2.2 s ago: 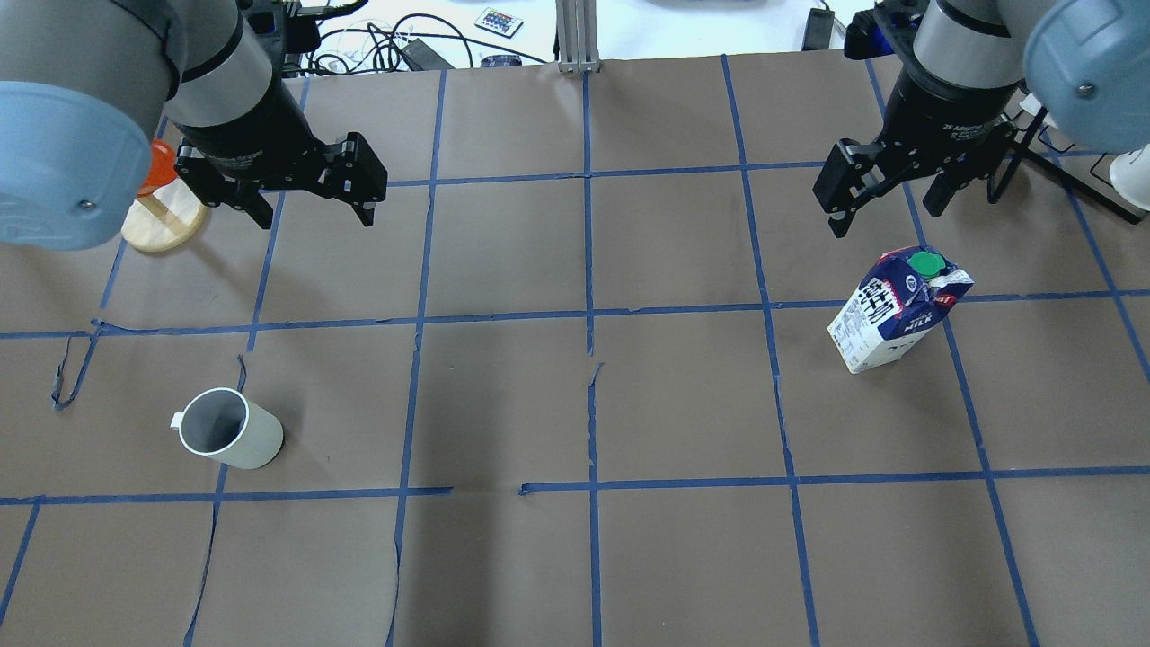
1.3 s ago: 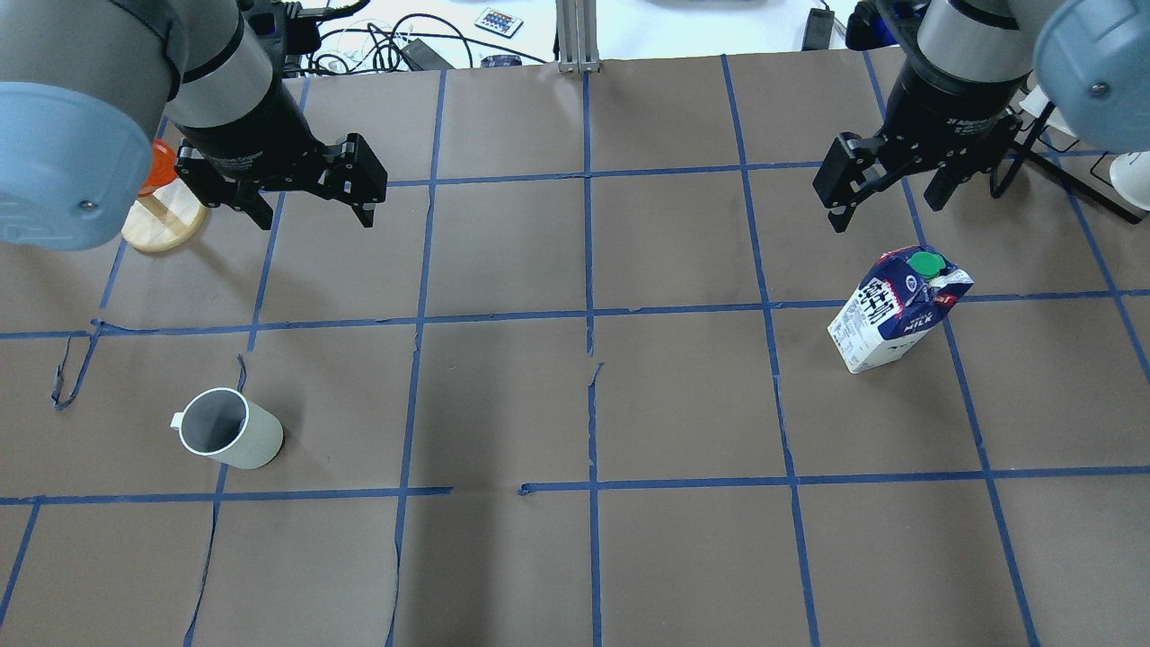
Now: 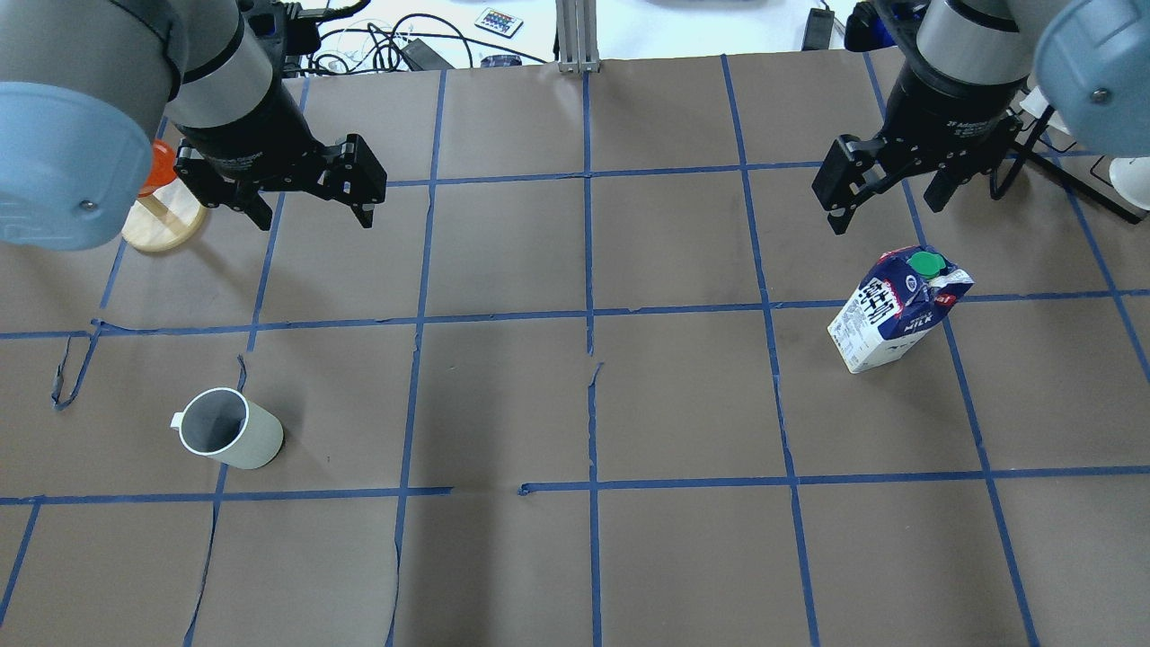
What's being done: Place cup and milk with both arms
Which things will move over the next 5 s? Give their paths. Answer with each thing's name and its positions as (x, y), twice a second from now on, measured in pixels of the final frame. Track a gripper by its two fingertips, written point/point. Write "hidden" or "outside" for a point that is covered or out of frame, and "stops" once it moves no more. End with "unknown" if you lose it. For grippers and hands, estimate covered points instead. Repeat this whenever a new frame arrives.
white mug: (230, 430) (230, 430) (230, 430) (230, 430) (230, 430) (230, 430) (232, 429) (237, 427) (240, 418) (266, 380) (371, 344)
robot's left gripper: (274, 223)/(367, 220) (274, 223)/(366, 219) (270, 222)/(363, 219) (247, 244)/(335, 240) (222, 319)/(294, 329) (228, 389)/(293, 400) (233, 426)/(297, 429) (250, 428)/(289, 429) (263, 409)/(266, 409) (287, 368)/(291, 367) (393, 328)/(397, 327)
robot's right gripper: (837, 225)/(925, 207) (832, 229)/(920, 210) (836, 238)/(922, 217) (867, 232)/(947, 199) (885, 252)/(960, 213) (900, 281)/(973, 250) (881, 286)/(952, 265) (875, 280)/(943, 261) (878, 281)/(940, 263) (882, 281)/(935, 266) (893, 279)/(928, 269)

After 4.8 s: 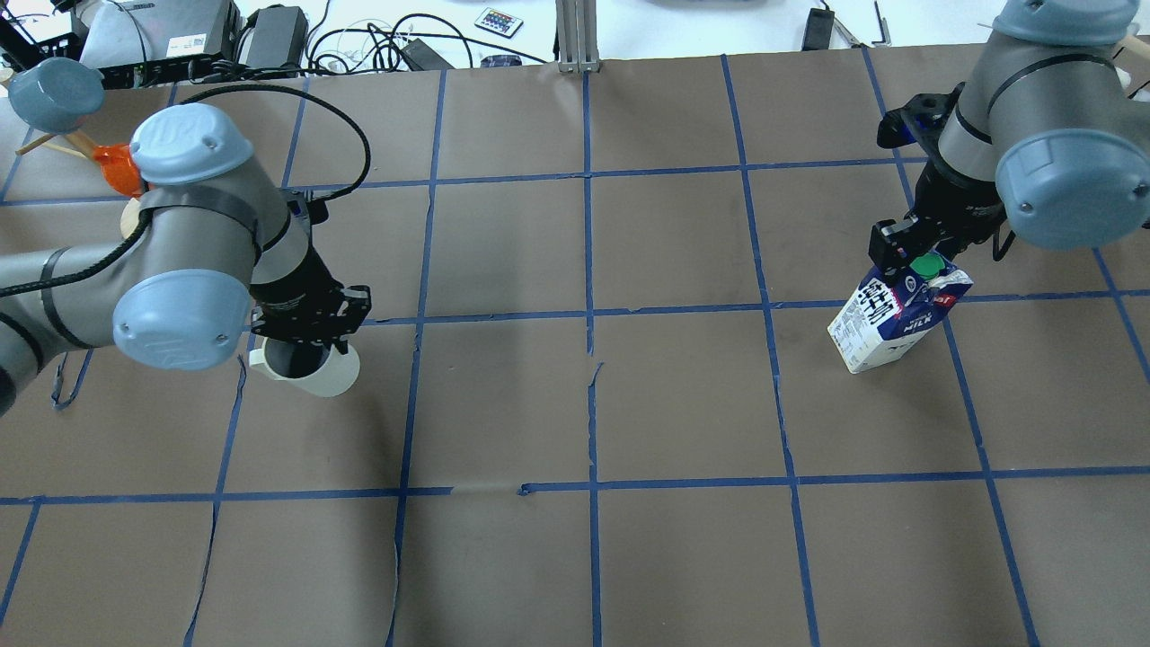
white mug: (309, 363) (439, 330) (549, 348) (588, 361) stops
blue and white milk carton with green cap: (897, 309) (900, 305) (902, 288) (890, 269) (857, 264) (799, 260) (727, 279) (699, 293) (673, 313) stops
robot's left gripper: (337, 349)/(341, 348) (468, 305)/(471, 303) (581, 326)/(585, 324) (620, 345)/(623, 343) (608, 345)/(639, 330) (515, 271)/(584, 241) (367, 216)/(449, 198) (311, 240)/(397, 231) (285, 212)/(374, 205) stops
robot's right gripper: (885, 281)/(934, 267) (897, 276)/(926, 268) (899, 257)/(930, 250) (891, 234)/(922, 230) (835, 225)/(868, 223) (771, 227)/(803, 227) (717, 246)/(749, 247) (684, 262)/(715, 263) (663, 278)/(693, 278) (659, 282)/(690, 282) (647, 276)/(702, 276)

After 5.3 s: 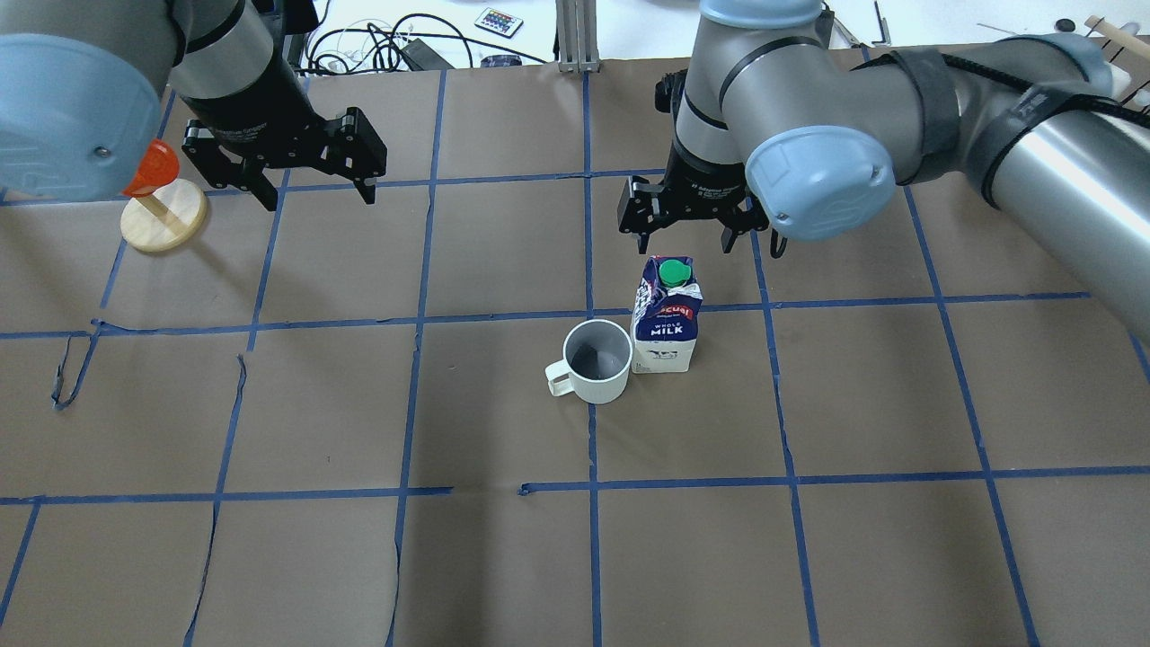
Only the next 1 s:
robot's right gripper: (645, 248)/(721, 249) (725, 174)/(807, 182) (769, 197)/(857, 201)

